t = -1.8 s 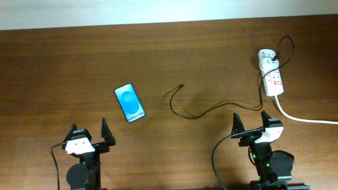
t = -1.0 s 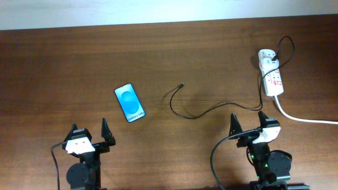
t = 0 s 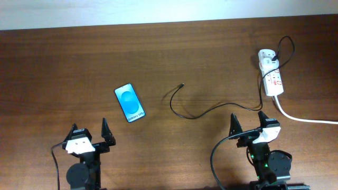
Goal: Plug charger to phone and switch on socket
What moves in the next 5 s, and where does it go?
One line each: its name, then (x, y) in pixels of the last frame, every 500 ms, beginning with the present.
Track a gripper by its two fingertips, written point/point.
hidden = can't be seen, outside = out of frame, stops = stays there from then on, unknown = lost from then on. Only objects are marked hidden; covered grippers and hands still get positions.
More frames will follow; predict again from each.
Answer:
blue-screen smartphone: (130, 103) (130, 103) (130, 103) (130, 103) (130, 103) (130, 103) (130, 103) (130, 103) (146, 100) (163, 97) (160, 91)
robot's left gripper: (77, 125)/(104, 119) (85, 111)/(113, 112) (113, 77)/(140, 80) (121, 80)/(146, 81) (118, 103)/(140, 94) (120, 107)/(141, 98) (122, 107)/(138, 100) (122, 107)/(138, 100) (139, 83)/(157, 77) (155, 95)/(173, 88) (157, 88)/(166, 70)

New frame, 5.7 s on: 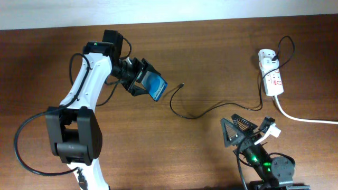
blue-screen smartphone: (151, 83) (168, 82) (167, 83) (167, 84) (170, 87) (196, 68) (187, 54) (176, 52) (168, 48) (161, 50) (152, 55)
robot's left gripper: (150, 91)/(159, 74) (162, 89)/(174, 73) (161, 90)/(172, 74) (161, 89)/(172, 74) (158, 89)/(173, 69) (153, 80)/(168, 68) (173, 65)/(185, 59) (169, 56)/(179, 46) (167, 44)/(168, 38) (171, 45)/(171, 45) (148, 56)/(148, 55)
robot's right gripper: (223, 120)/(233, 115) (189, 106)/(203, 101) (169, 83)/(184, 82) (170, 84)/(176, 83) (173, 87)/(174, 87) (215, 62)/(216, 63) (201, 55)/(201, 55) (188, 57)/(188, 57) (181, 51)/(181, 51) (182, 50)/(185, 63) (202, 71)/(214, 80)

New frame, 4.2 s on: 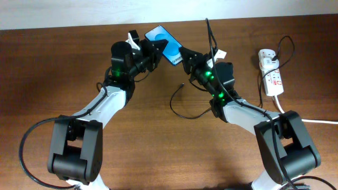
blue-screen smartphone: (165, 45) (157, 53) (146, 56) (134, 59) (125, 60) (126, 62) (135, 61) (162, 54) (178, 58) (169, 55) (170, 56)
black charger cable: (238, 104) (238, 104) (238, 104) (238, 104) (238, 104) (239, 105) (244, 108) (248, 110) (245, 108) (239, 105) (238, 105)
robot's left gripper: (167, 43)/(167, 42) (161, 53)/(161, 52) (150, 57)/(150, 57) (139, 59)/(139, 59) (126, 58)/(126, 57) (126, 58)/(126, 58) (132, 61)/(132, 61) (169, 55)/(169, 55) (179, 55)/(179, 54) (169, 52)/(169, 51) (170, 53)/(170, 53)
robot's right gripper: (181, 51)/(181, 51) (209, 48)/(212, 58) (196, 86)/(216, 87) (180, 84)/(200, 82) (176, 84)/(188, 85) (177, 88)/(178, 88) (185, 88)/(186, 88) (204, 100)/(204, 100) (201, 83)/(201, 83) (183, 81)/(183, 81) (183, 80)/(183, 80)

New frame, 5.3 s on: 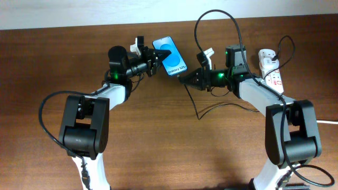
blue-screen smartphone: (170, 56) (170, 55) (169, 55) (169, 55) (169, 54) (168, 55) (166, 55) (166, 56) (169, 61) (172, 67) (170, 78)
black charger cable: (238, 105) (238, 104) (238, 104) (238, 104) (238, 103) (238, 103) (238, 103) (237, 103) (236, 105) (234, 106) (231, 105)
robot's left gripper: (170, 53)/(170, 53) (170, 53)/(170, 53) (170, 53)/(170, 52) (170, 53)/(170, 52) (170, 51)/(170, 51) (169, 53)/(169, 52) (168, 54)/(168, 54) (171, 59)/(171, 59) (175, 64)/(175, 64) (173, 65)/(173, 65) (172, 76)/(172, 76)
robot's right gripper: (181, 81)/(181, 81) (181, 79)/(181, 79) (181, 78)/(181, 78) (181, 78)/(181, 78) (181, 75)/(181, 76) (179, 77)/(179, 77) (179, 77)/(179, 77) (179, 68)/(181, 73) (210, 54)/(211, 64) (218, 72)/(233, 81) (219, 80)/(235, 90)

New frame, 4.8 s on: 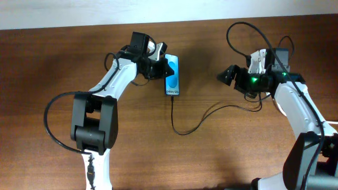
blue-screen smartphone: (171, 75) (166, 83) stops
robot's left gripper: (173, 72)/(174, 72) (164, 81)/(169, 79) (146, 86)/(166, 82) (134, 72)/(157, 69) (133, 73)/(156, 69) stops
robot's right gripper: (219, 77)/(235, 87) (218, 82)/(235, 92) (233, 78)/(255, 86) (298, 77)/(298, 77) (287, 71)/(287, 71) (278, 71)/(278, 71) (278, 69)/(278, 69) (276, 69)/(276, 69) (274, 71)/(274, 71) (283, 66)/(283, 66) (278, 68)/(278, 68)

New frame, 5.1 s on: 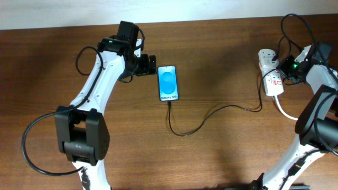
robot's left gripper: (132, 73)/(155, 70) (131, 73)/(154, 70) (131, 73)/(154, 70) (131, 73)/(154, 70) (130, 77)/(154, 76) (152, 76)/(174, 80) (134, 90)/(160, 104) (129, 94)/(156, 109) (75, 104)/(111, 110) (69, 115)/(101, 112) (73, 126)/(101, 120)
robot's right gripper: (278, 68)/(278, 68) (276, 69)/(276, 69) (275, 70)/(275, 70) (272, 74)/(272, 74) (297, 93)/(298, 93) (252, 164)/(286, 166) stops

